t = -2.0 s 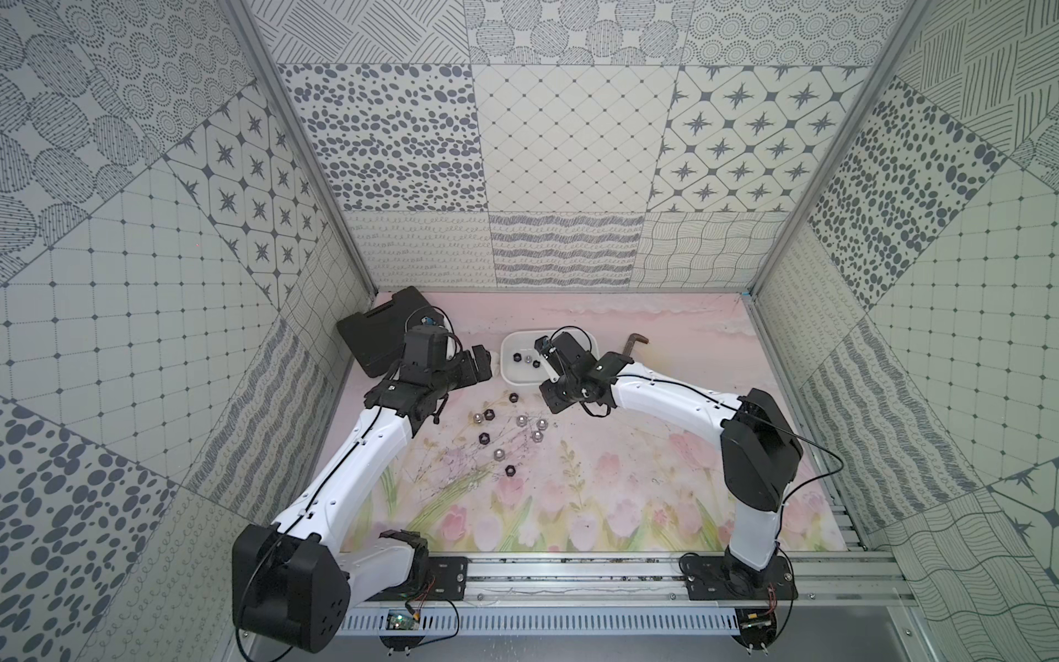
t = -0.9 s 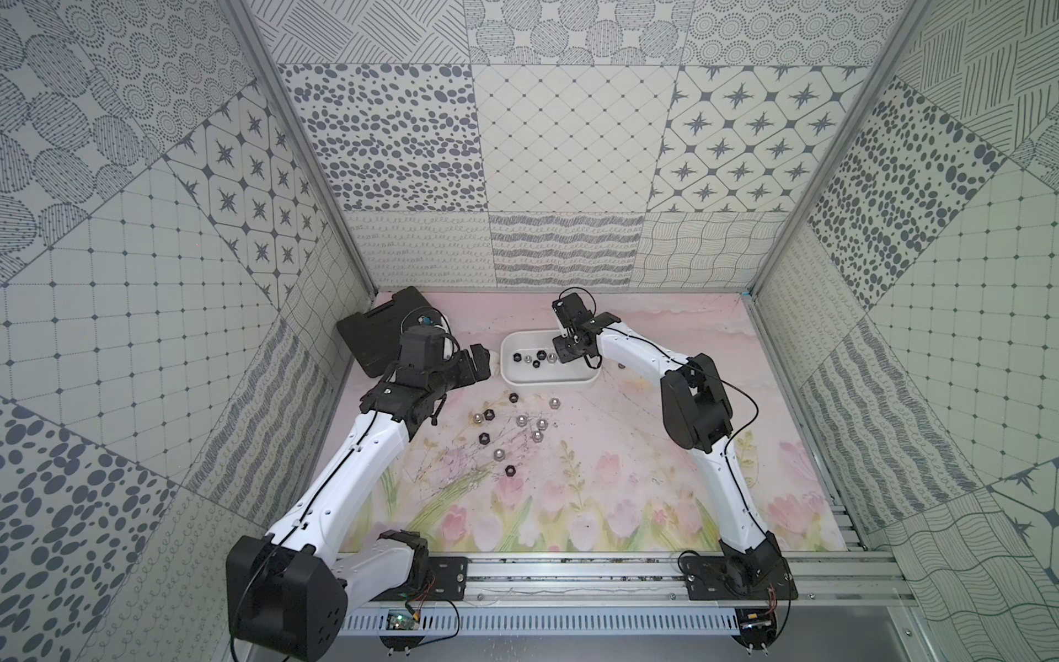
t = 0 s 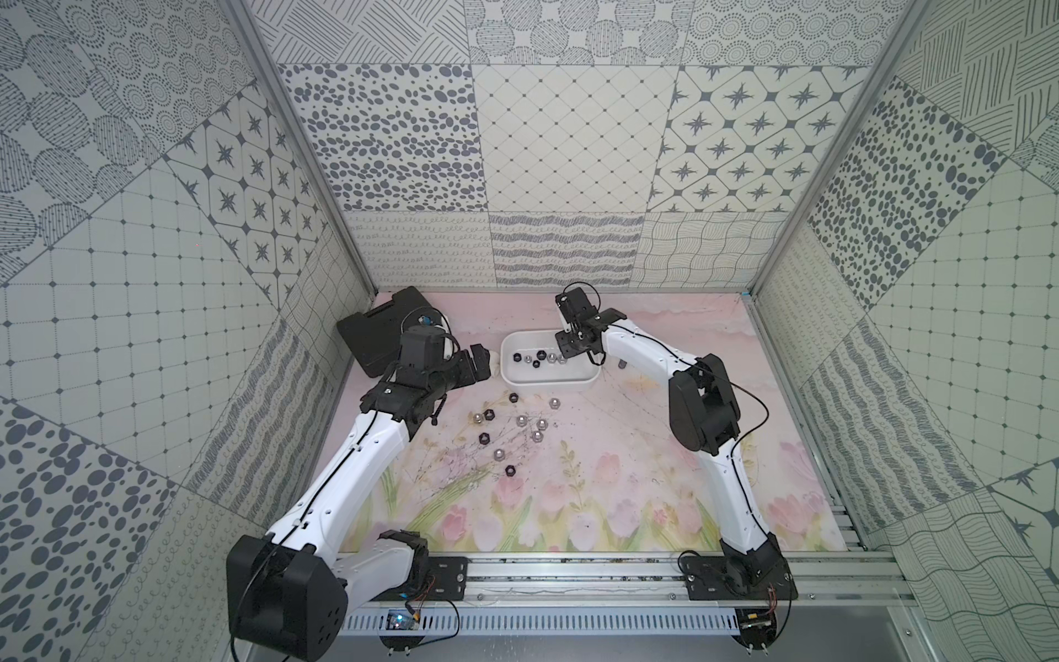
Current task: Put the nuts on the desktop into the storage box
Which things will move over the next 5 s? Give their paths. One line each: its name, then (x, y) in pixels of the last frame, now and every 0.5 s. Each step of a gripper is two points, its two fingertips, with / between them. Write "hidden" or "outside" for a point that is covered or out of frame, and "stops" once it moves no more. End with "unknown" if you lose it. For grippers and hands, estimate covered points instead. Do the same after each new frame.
right gripper: (559, 344)/(563, 356) (548, 372)/(554, 384) (545, 404)/(551, 416) (539, 420)/(546, 434) (534, 420)/(541, 433) (535, 421)/(541, 432) (536, 419)/(541, 428) (540, 397)/(543, 405) (569, 345)/(571, 353) (566, 356)/(569, 364) (566, 356)/(569, 364)

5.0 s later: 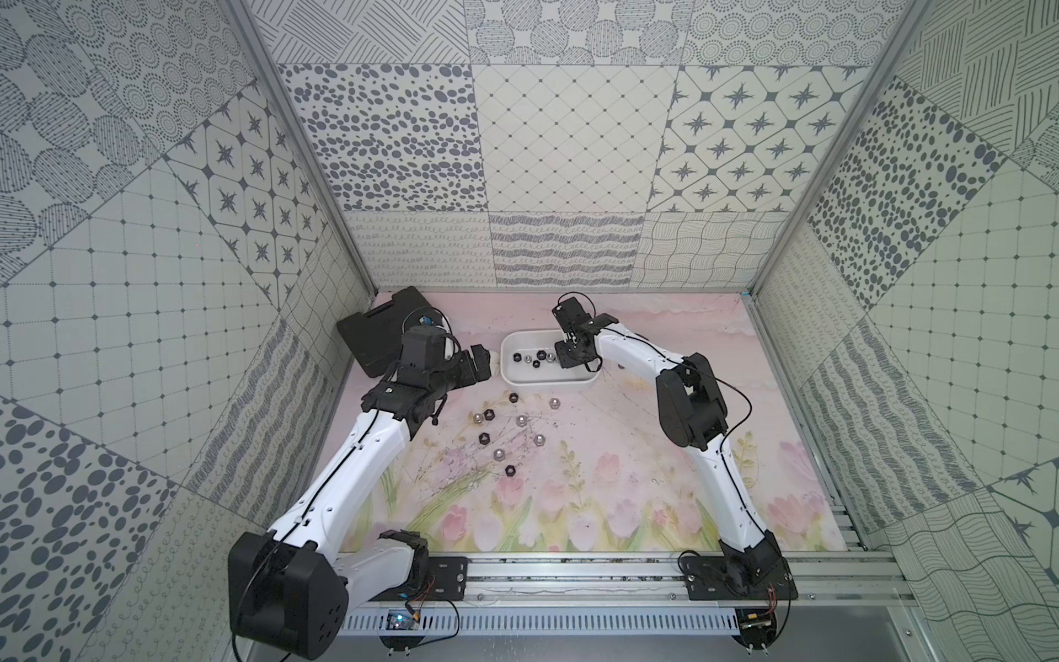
right gripper: (566, 356)/(569, 364) (561, 351)/(564, 362) (554, 394)/(559, 405) (547, 413)/(552, 424) (546, 406)/(551, 419) (546, 398)/(549, 407) (539, 372)/(542, 380) (531, 345)/(534, 353) (524, 344)/(527, 353) (527, 349)/(530, 357) (527, 349)/(531, 360)

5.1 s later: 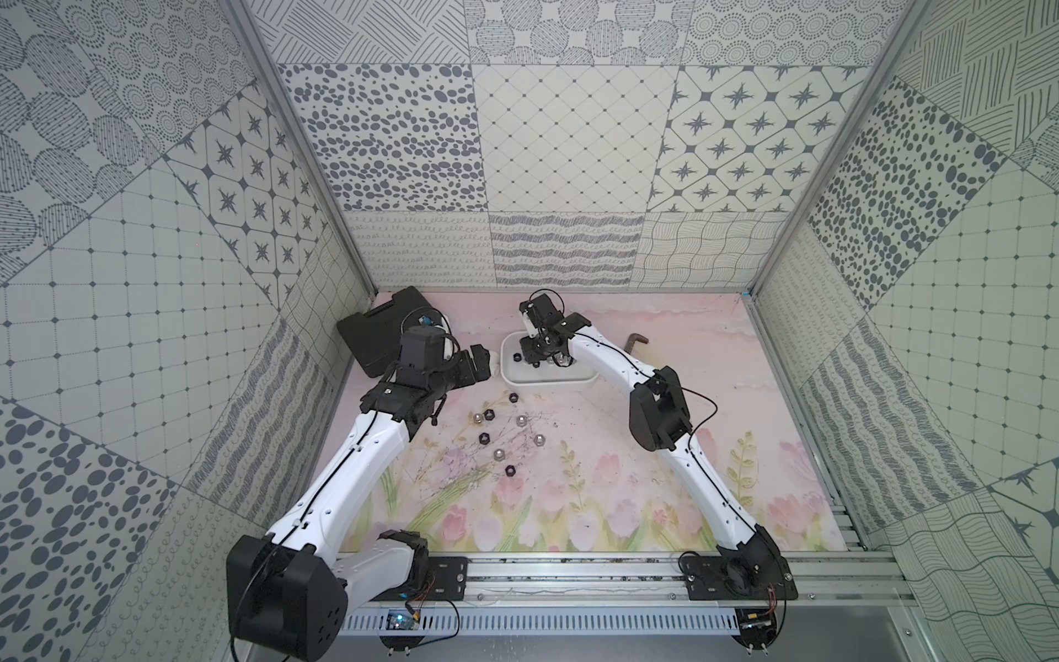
right gripper: (526, 349)/(531, 361) (519, 361)/(526, 372) (537, 406)/(544, 418) (531, 440)/(538, 452) (533, 439)/(540, 451) (537, 427)/(541, 436) (556, 370)/(560, 378) (563, 353)/(566, 362) (557, 351)/(560, 359) stops

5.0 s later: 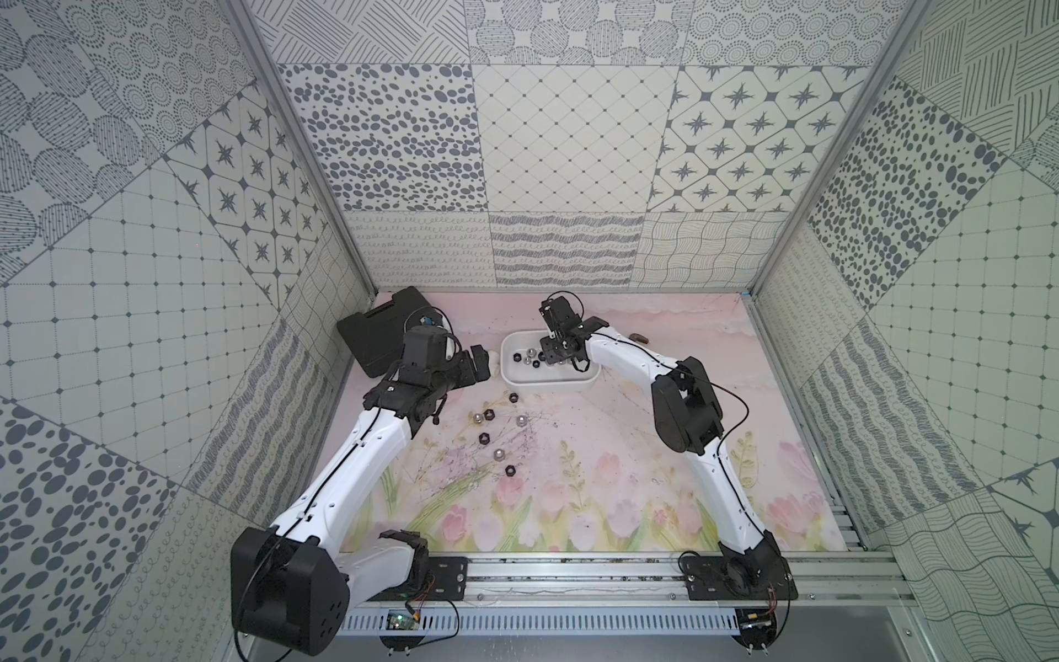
right gripper: (549, 348)/(554, 359) (529, 380)/(534, 392) (520, 424)/(527, 437) (517, 424)/(525, 437) (518, 423)/(526, 435) (518, 421)/(525, 432) (517, 419)/(522, 428) (515, 412)/(520, 420) (524, 389)/(529, 398) (540, 359)/(543, 368) (546, 349)/(549, 358)

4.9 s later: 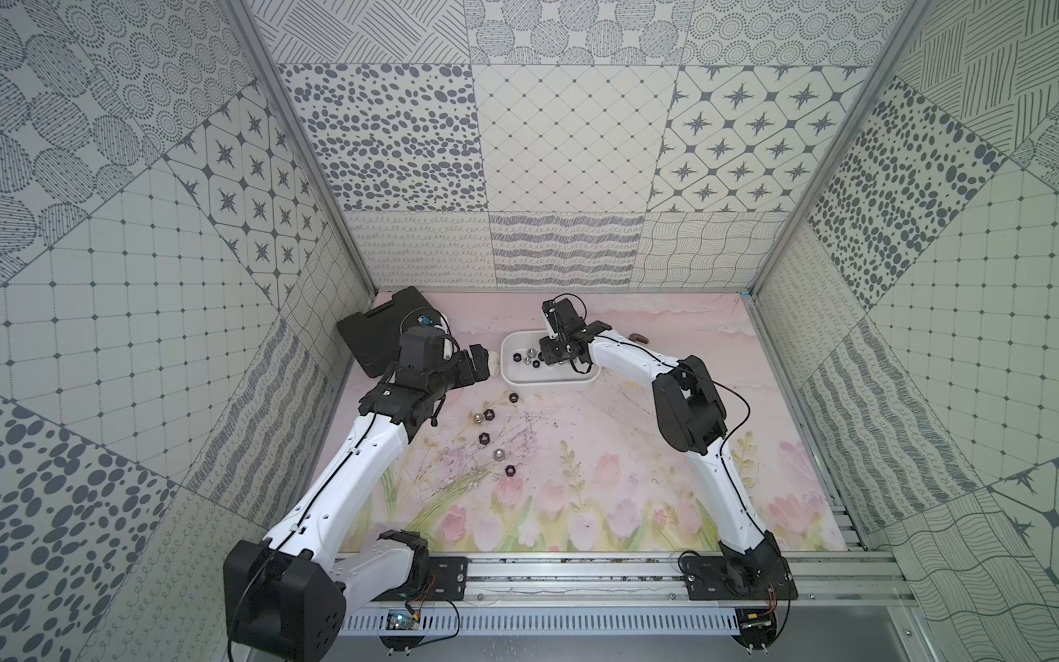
right gripper: (546, 349)/(549, 357) (544, 349)/(548, 359) (534, 353)/(539, 364) (518, 413)/(526, 425) (501, 454)/(510, 466) (495, 459)/(504, 471) (513, 428)/(520, 439) (536, 391)/(541, 400) (556, 361)/(559, 369) stops

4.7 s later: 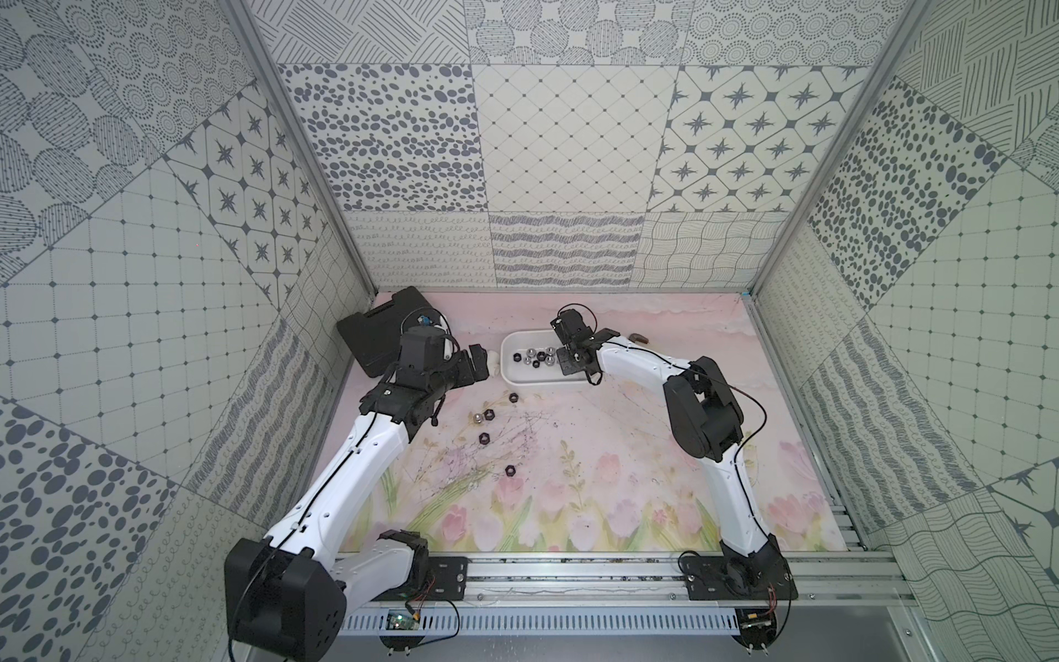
right gripper: (566, 359)/(569, 367) (561, 364)/(565, 374) (556, 369)/(561, 381) (518, 440)/(526, 452) (505, 473)/(513, 484) (505, 469)/(512, 479) (508, 457)/(513, 463) (550, 361)/(553, 369) stops

